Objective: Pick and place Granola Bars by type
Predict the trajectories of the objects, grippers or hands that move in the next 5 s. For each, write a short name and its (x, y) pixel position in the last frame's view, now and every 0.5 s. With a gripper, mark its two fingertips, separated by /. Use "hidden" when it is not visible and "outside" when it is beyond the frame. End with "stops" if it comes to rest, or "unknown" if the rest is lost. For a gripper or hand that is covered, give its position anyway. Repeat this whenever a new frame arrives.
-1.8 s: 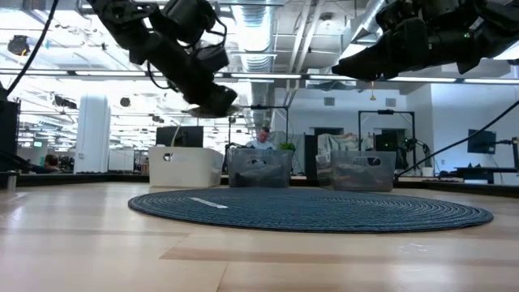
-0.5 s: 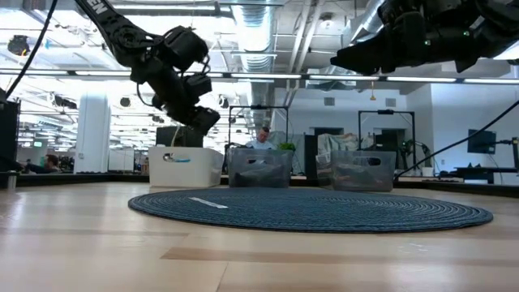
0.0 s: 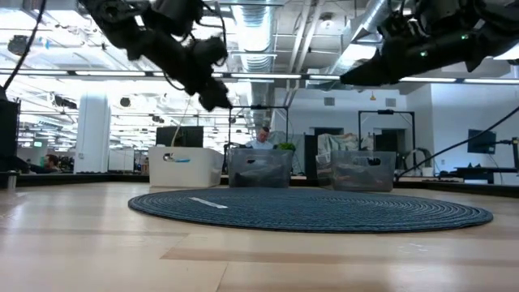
robot's left gripper: (223, 103)/(229, 110) (199, 68)/(204, 67) (168, 65)/(172, 60) (163, 64)/(167, 59) (145, 54)/(149, 49) (137, 63)/(140, 59) (136, 67)/(140, 63) (136, 66)/(139, 62) (135, 68)/(139, 64) stops
robot's right gripper: (338, 78)/(338, 80) (361, 64)/(360, 67) (369, 53)/(368, 59) (370, 51)/(368, 57) (375, 52)/(373, 58) (377, 54)/(375, 60) (400, 54)/(396, 59) (402, 46)/(396, 57) (399, 71)/(394, 81) (411, 77)/(398, 82) (415, 72)/(400, 79)

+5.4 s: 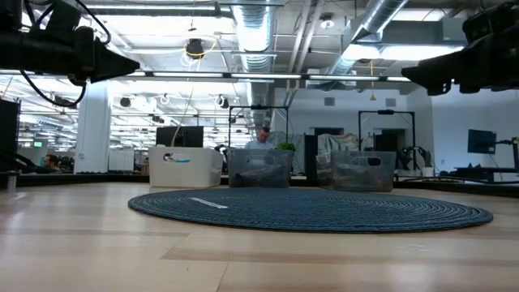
robot's left gripper: (134, 70)/(139, 67) (136, 77)/(140, 74) (138, 65)/(131, 61) stops

